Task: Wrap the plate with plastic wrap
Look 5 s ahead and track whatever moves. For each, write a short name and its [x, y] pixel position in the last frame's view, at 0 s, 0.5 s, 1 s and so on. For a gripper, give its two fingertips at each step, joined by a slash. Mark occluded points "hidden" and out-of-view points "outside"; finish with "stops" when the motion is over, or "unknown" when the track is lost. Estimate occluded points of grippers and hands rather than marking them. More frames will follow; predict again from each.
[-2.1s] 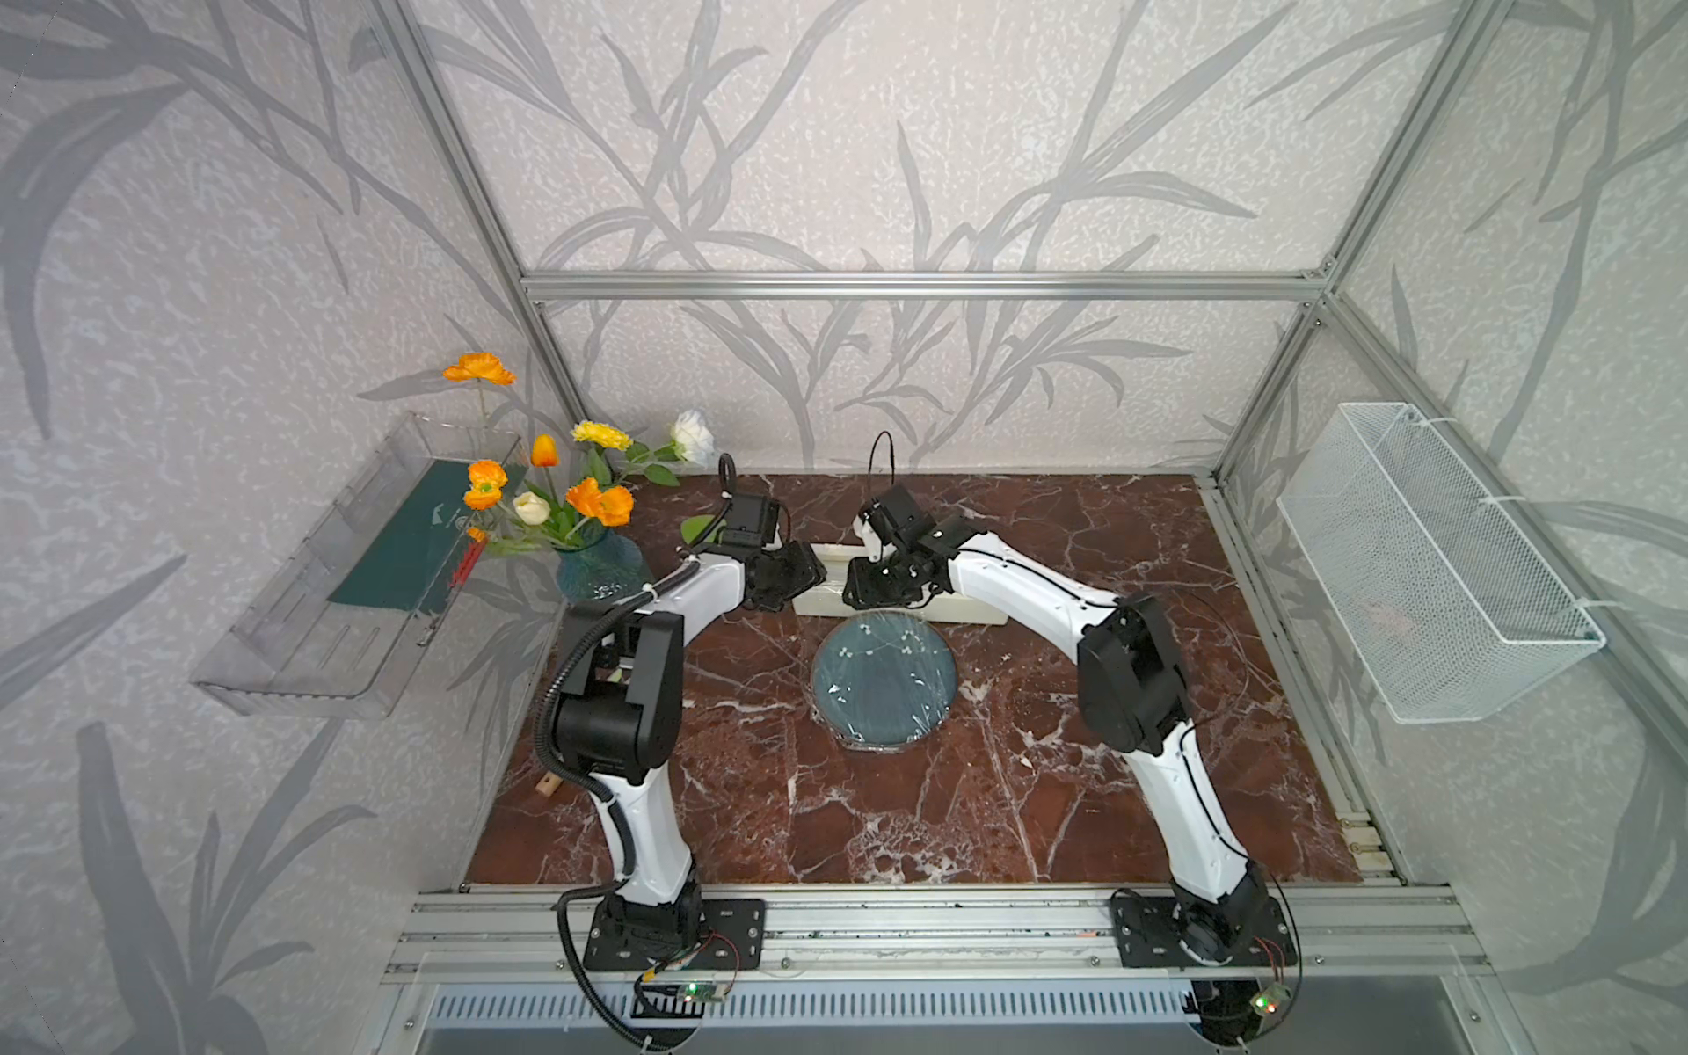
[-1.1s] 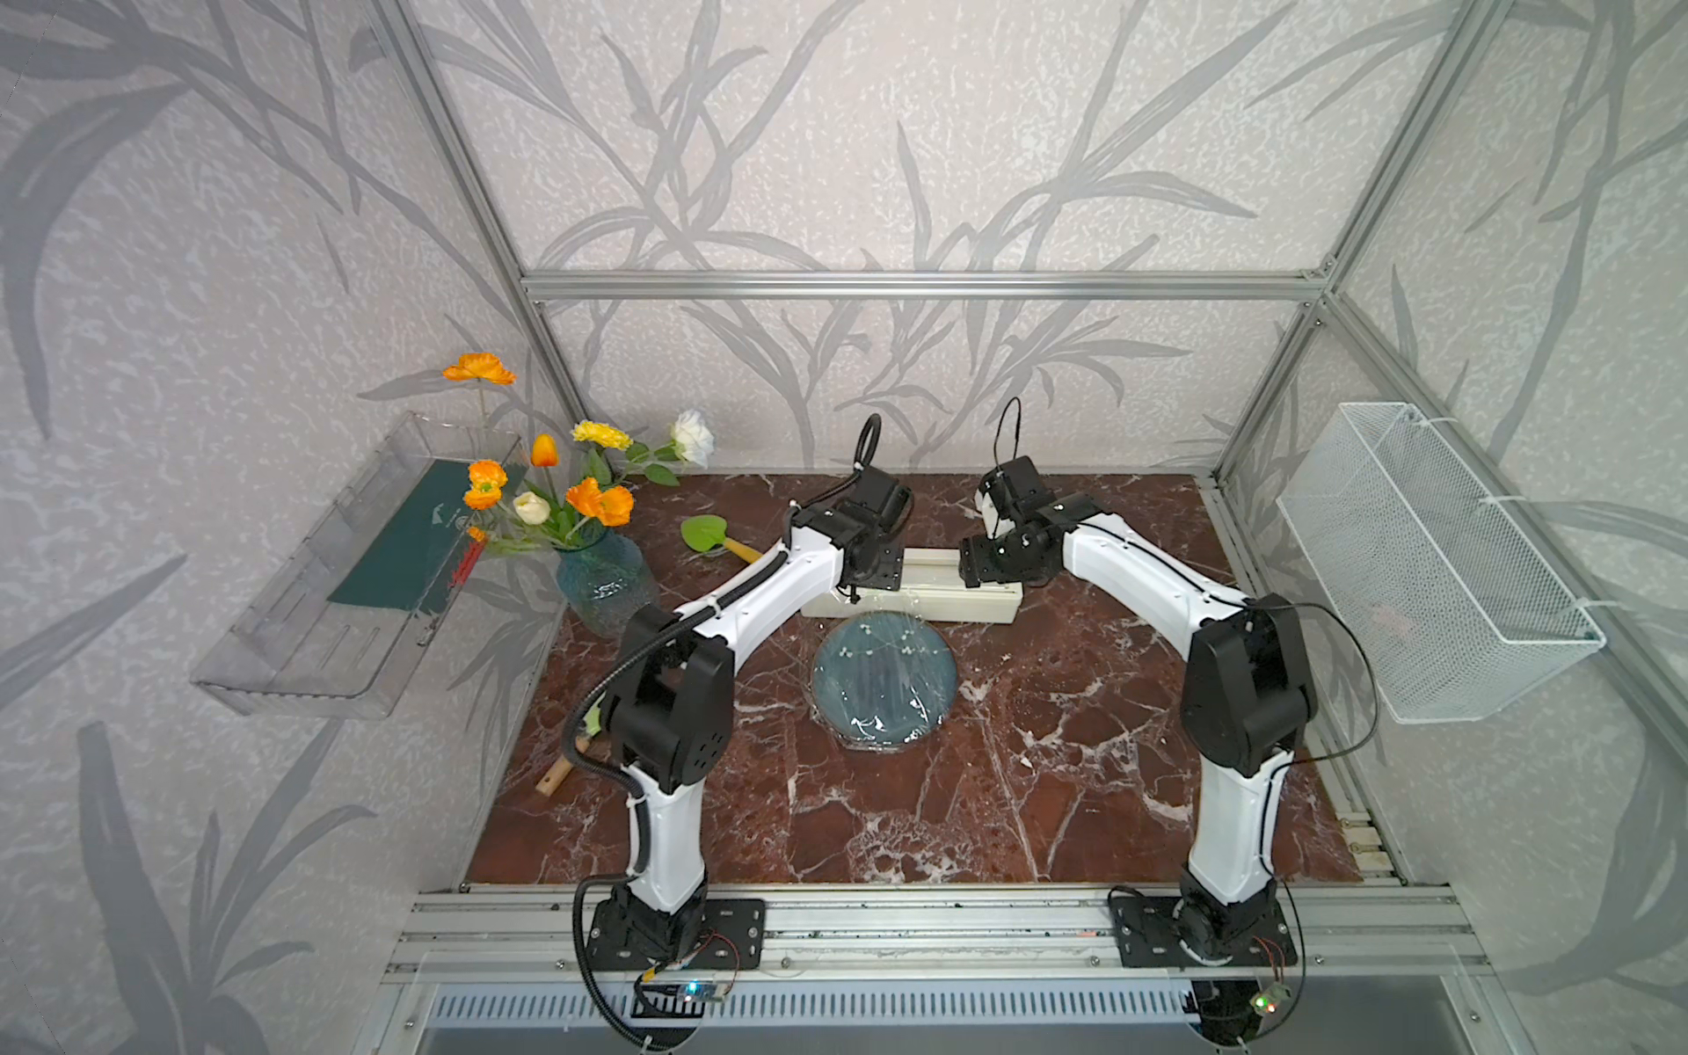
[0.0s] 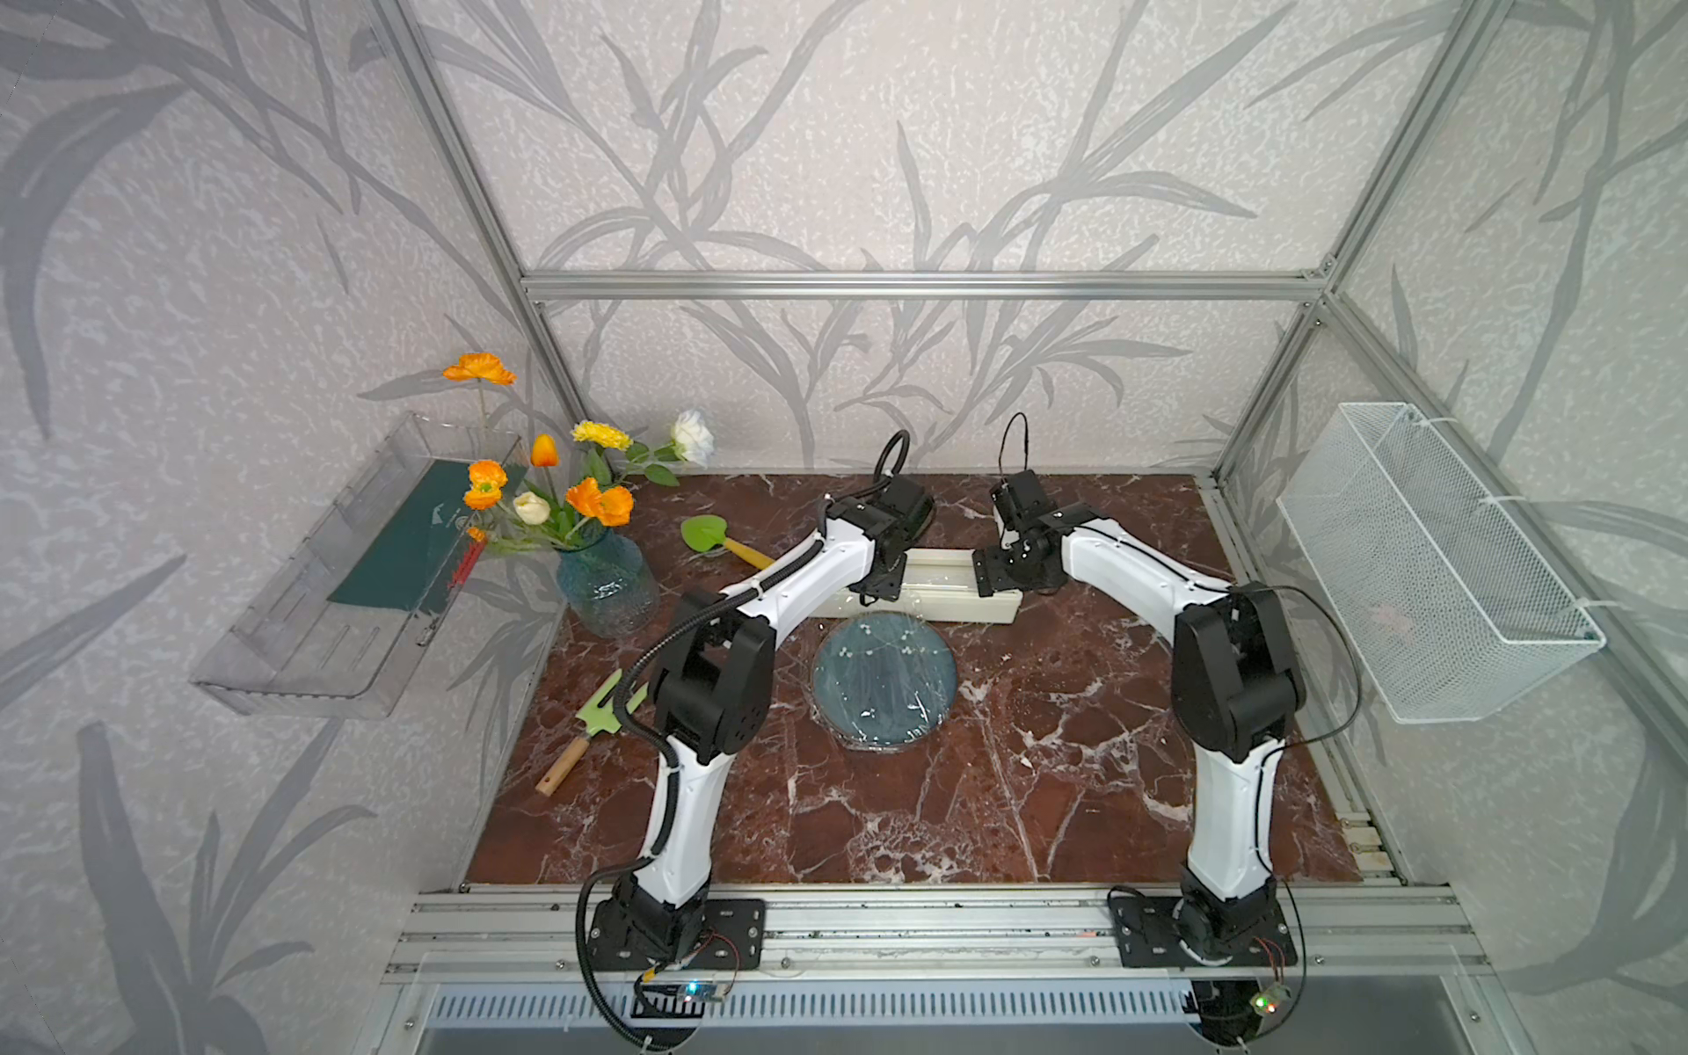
cream plastic wrap dispenser: [910, 583] [905, 583] [884, 583] [884, 576] [870, 541] stops
robot's left gripper: [839, 575]/[877, 583] [790, 580]/[820, 583] [740, 574]/[779, 570] [784, 617]/[823, 608] [798, 565]/[834, 554] [803, 617]/[837, 604] [813, 621]/[842, 608] [820, 619]/[834, 612] stops
robot's right gripper: [983, 582]/[1034, 575] [985, 582]/[1036, 577] [983, 579]/[1033, 576] [933, 629]/[972, 635] [904, 556]/[928, 565] [895, 603]/[911, 608] [891, 607]/[902, 609] [909, 613]/[911, 613] [943, 594]/[945, 594] [940, 604]/[942, 604] [931, 614]/[954, 621]

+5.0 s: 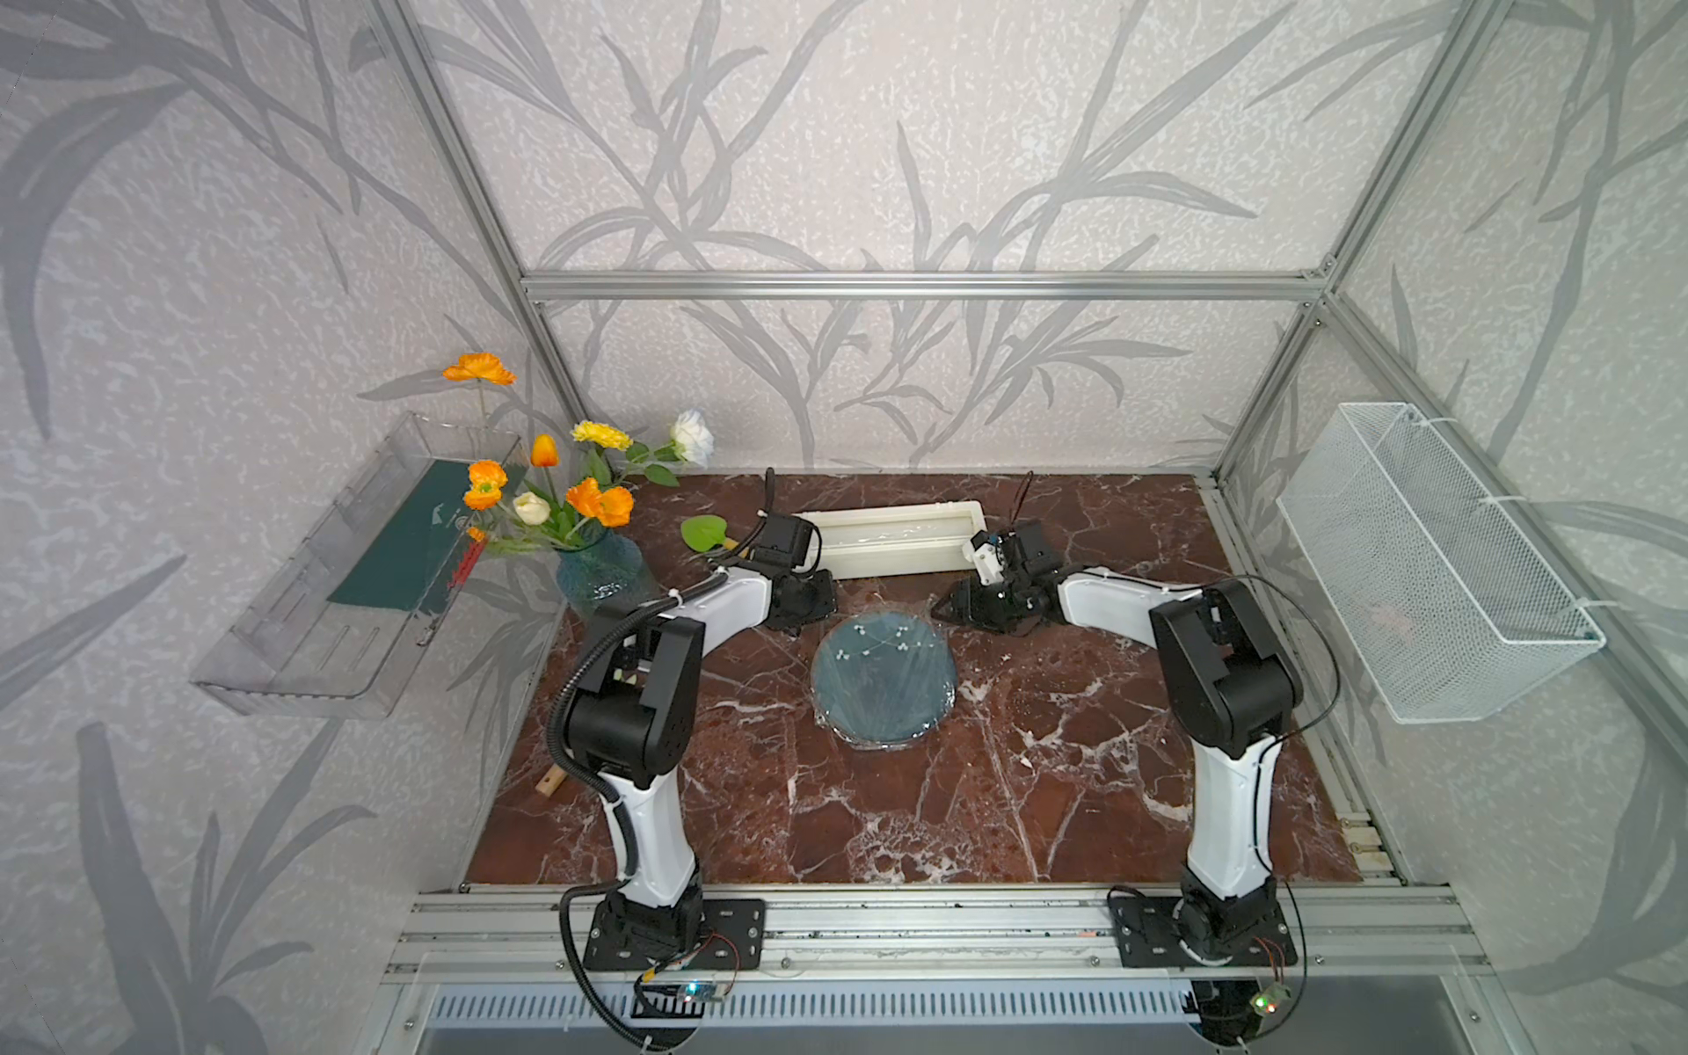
robot's left gripper: [822, 608]/[831, 605] [823, 610]/[832, 607] [831, 607]/[839, 606] [812, 600]/[813, 600] [784, 615]/[818, 602] [817, 625]/[838, 613] [822, 640]/[837, 630] [825, 636]/[826, 636] [803, 607]/[803, 607] [804, 611]/[804, 611] [796, 623]/[807, 618]

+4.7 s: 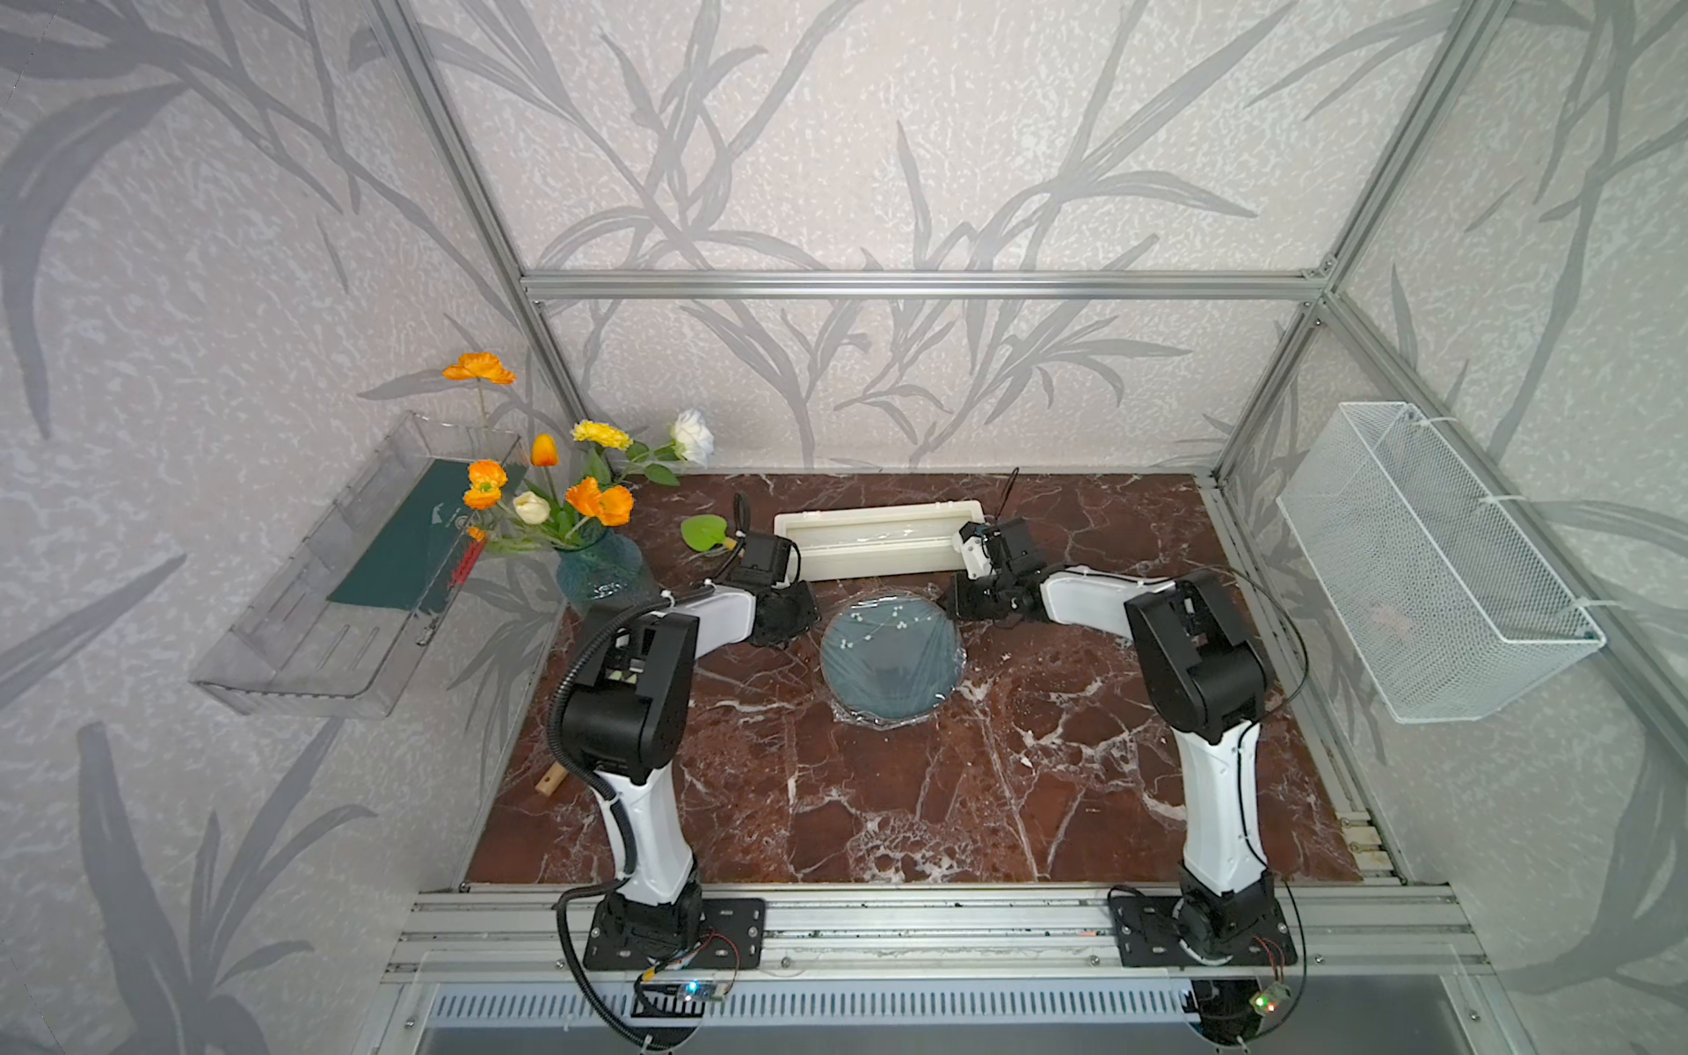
blue-grey round plate: [891, 657] [887, 660] [883, 662] [883, 662] [883, 662] [883, 659] [880, 656] [885, 645] [898, 630] stops
clear plastic wrap sheet: [891, 659] [887, 661] [883, 662] [883, 662] [883, 661] [883, 657] [880, 655] [885, 645] [898, 631] stops
robot's left gripper: [806, 618]/[807, 618] [772, 616]/[798, 606] [810, 624]/[838, 614] [807, 648]/[833, 637] [816, 655]/[841, 645] [778, 619]/[810, 611] [808, 639]/[836, 631] [828, 634]/[849, 624] [826, 623]/[849, 606] [833, 601]/[852, 588] [835, 602]/[856, 587]
robot's right gripper: [939, 604]/[941, 604] [958, 608]/[979, 611] [920, 625]/[941, 623] [932, 642]/[955, 639] [926, 649]/[951, 645] [945, 669]/[978, 673] [918, 694]/[939, 703] [898, 661]/[913, 673] [920, 646]/[924, 651] stops

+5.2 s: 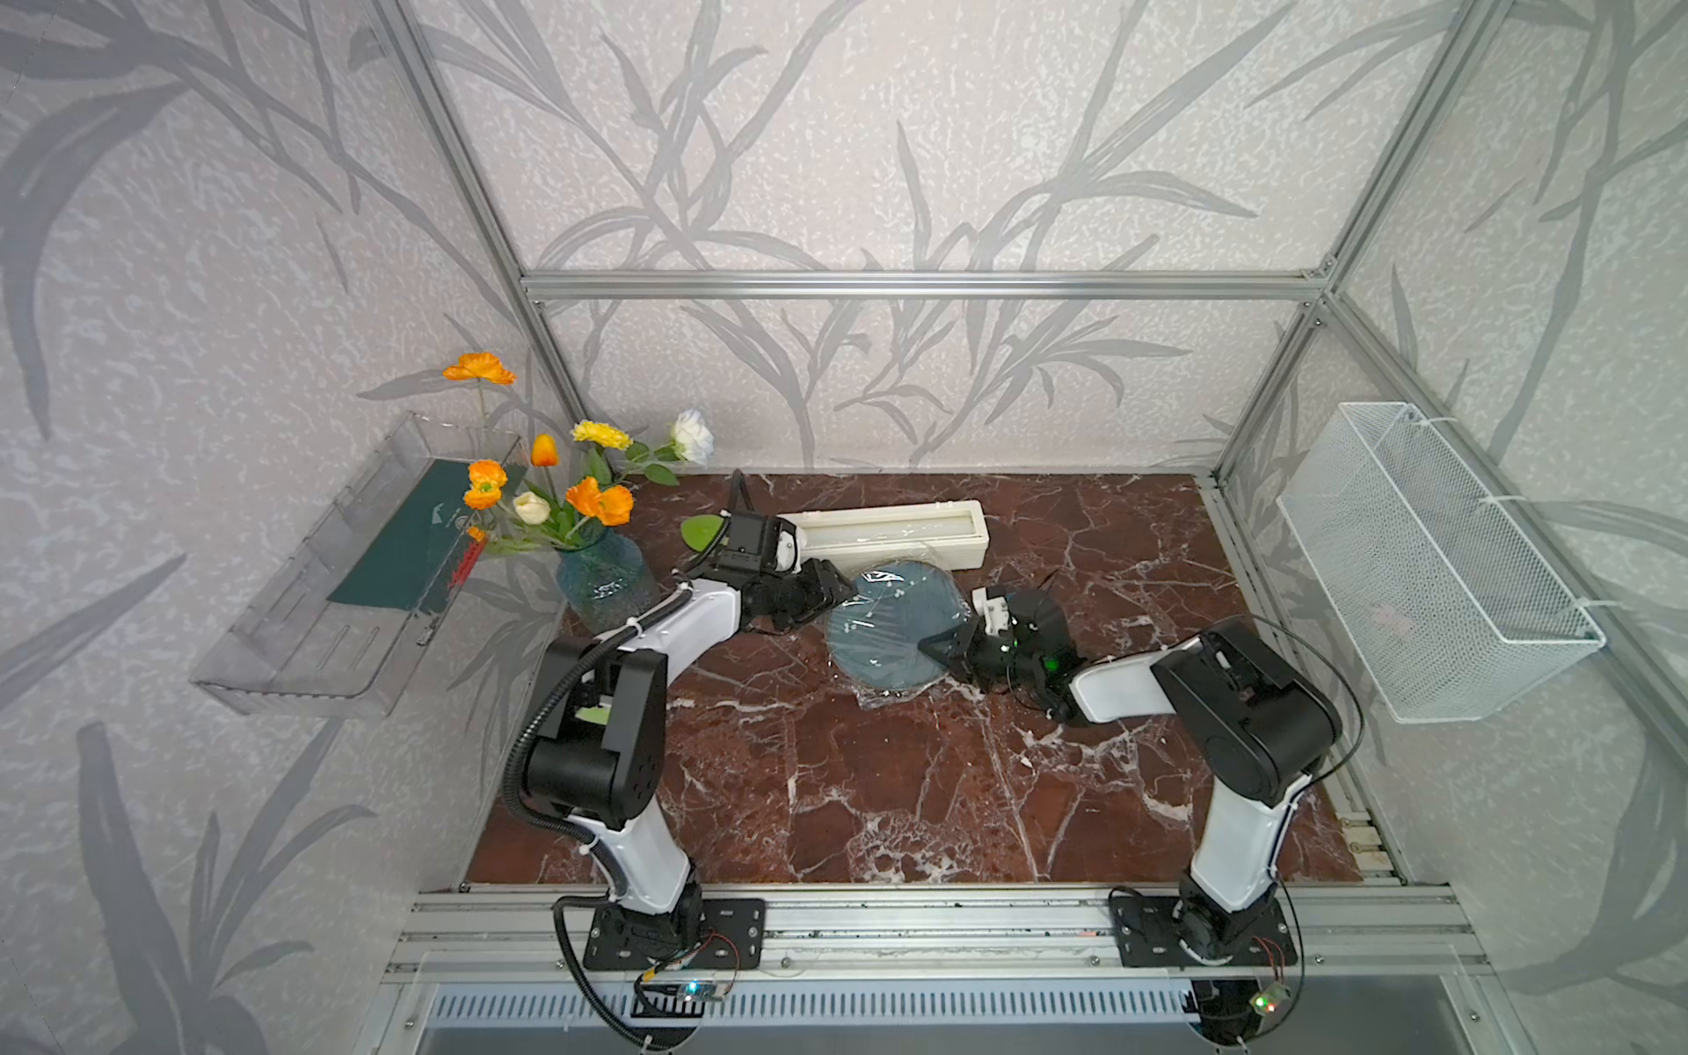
robot's left gripper: [830, 606]/[854, 591] [826, 608]/[848, 594] [844, 590]/[850, 586] [856, 595]/[859, 594] [871, 609]/[873, 608] [876, 611]/[878, 610] [876, 613]/[878, 612] [876, 604]/[878, 603] [862, 589]/[864, 588] [858, 587]/[864, 582] [799, 598]/[841, 578]
robot's right gripper: [920, 643]/[922, 648] [919, 628]/[921, 633] [904, 616]/[906, 622] [956, 614]/[972, 633] [944, 534]/[962, 540] [928, 568]/[944, 576] [928, 587]/[943, 594] [936, 607]/[941, 612] [937, 582]/[938, 587] [939, 589]/[939, 593] [938, 621]/[941, 624]

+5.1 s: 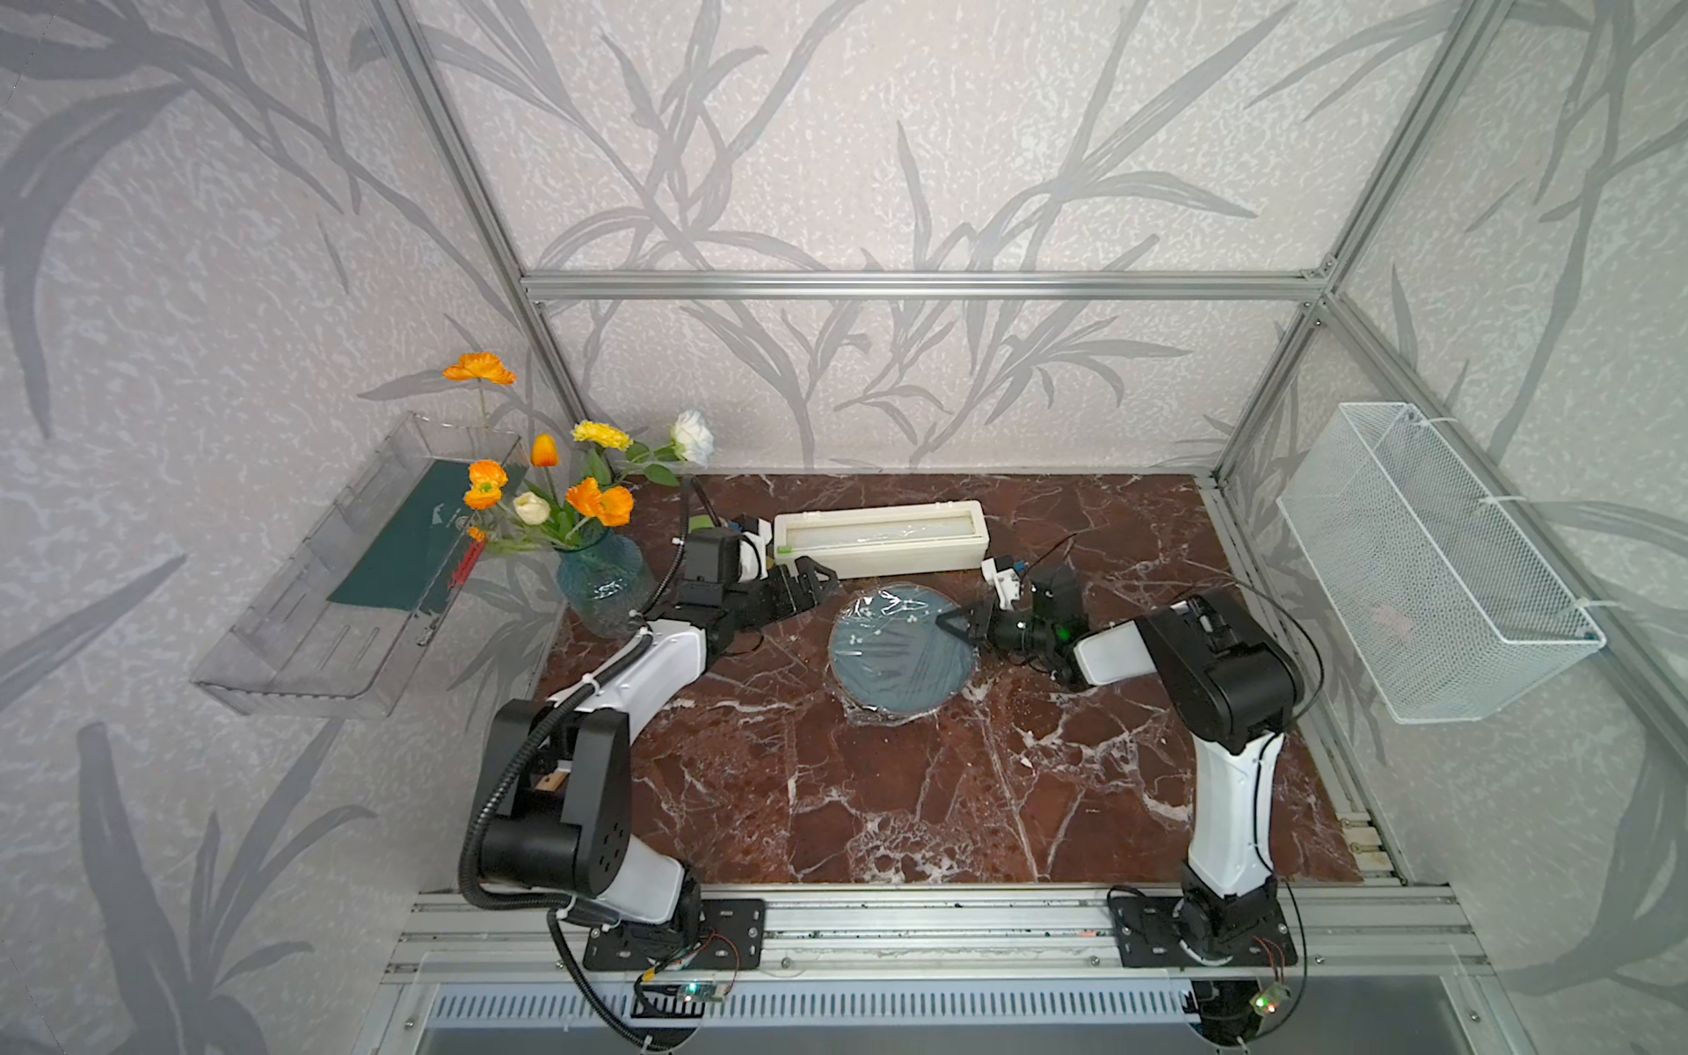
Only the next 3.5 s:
robot's left gripper: [791, 598]/[836, 578] [769, 638]/[818, 616] [750, 670]/[803, 647] [750, 663]/[804, 640] [693, 604]/[759, 590] [663, 632]/[728, 623] stops
robot's right gripper: [937, 620]/[940, 622] [961, 622]/[979, 642] [1032, 554]/[1090, 555] [1083, 630]/[1146, 624] [1079, 618]/[1143, 609] stops

